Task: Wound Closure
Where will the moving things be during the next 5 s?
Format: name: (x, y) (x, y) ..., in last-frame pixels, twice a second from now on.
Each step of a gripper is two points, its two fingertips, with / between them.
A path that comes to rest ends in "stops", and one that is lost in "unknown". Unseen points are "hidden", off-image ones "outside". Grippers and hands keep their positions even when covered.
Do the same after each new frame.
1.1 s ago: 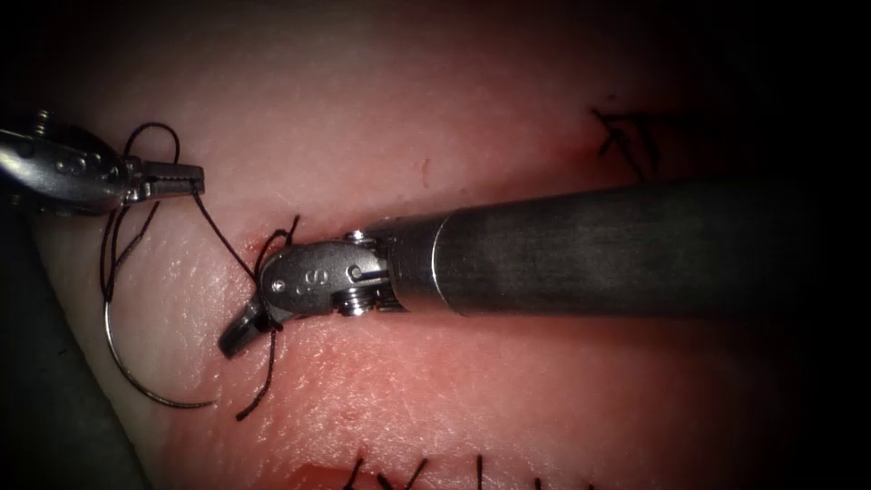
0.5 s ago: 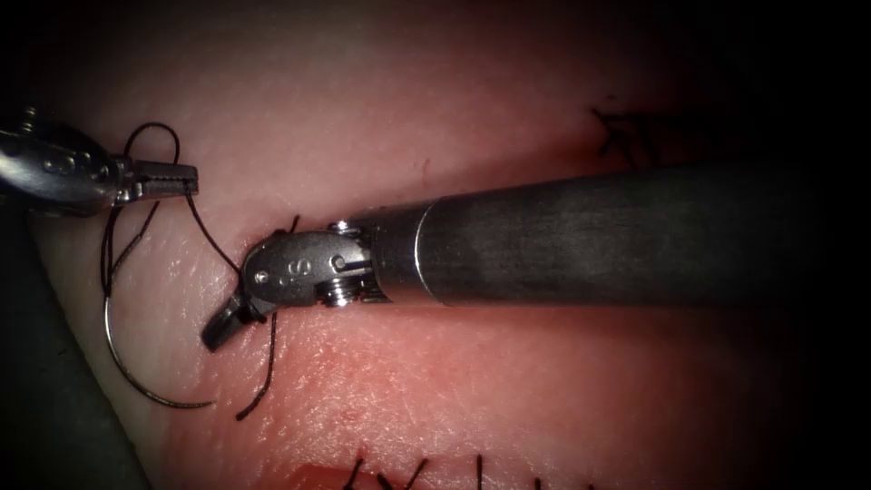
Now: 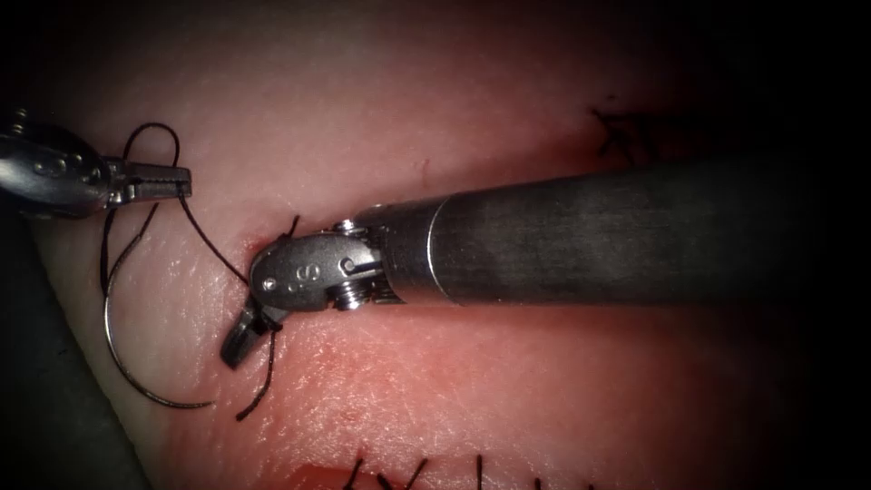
black suture thread: (188, 252) (189, 253) (189, 255) (187, 256) (184, 257) (181, 260) (181, 267) (181, 275) (181, 285) (180, 305) (179, 308)
left gripper: (191, 176)/(191, 191) (190, 190)/(190, 205) (187, 202)/(187, 217) (183, 211)/(183, 226) (176, 221)/(176, 236) (169, 242)/(169, 257) (168, 304)/(168, 318) (167, 366)/(168, 380) (167, 428)/(168, 441) (169, 480)/(170, 488) outside
right gripper: (225, 359)/(233, 367) (219, 358)/(260, 386) (219, 364)/(279, 402) (225, 381)/(285, 414) (247, 404)/(280, 421) (269, 414)/(276, 415) (275, 365)/(283, 368) (281, 316)/(289, 320) (287, 272)/(295, 278) (291, 253)/(299, 258) (296, 230)/(304, 237)

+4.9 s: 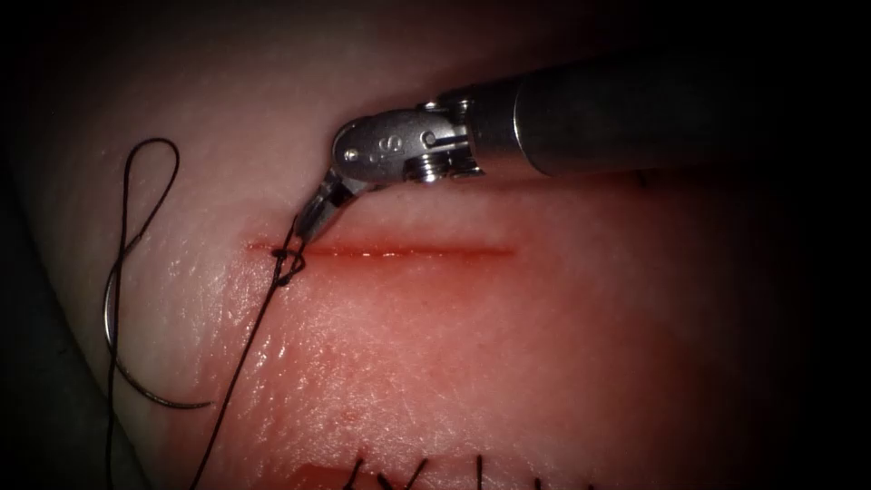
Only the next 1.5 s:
right gripper: (297, 234)/(305, 241) (291, 215)/(299, 222) (291, 203)/(299, 211) (284, 189)/(291, 197)

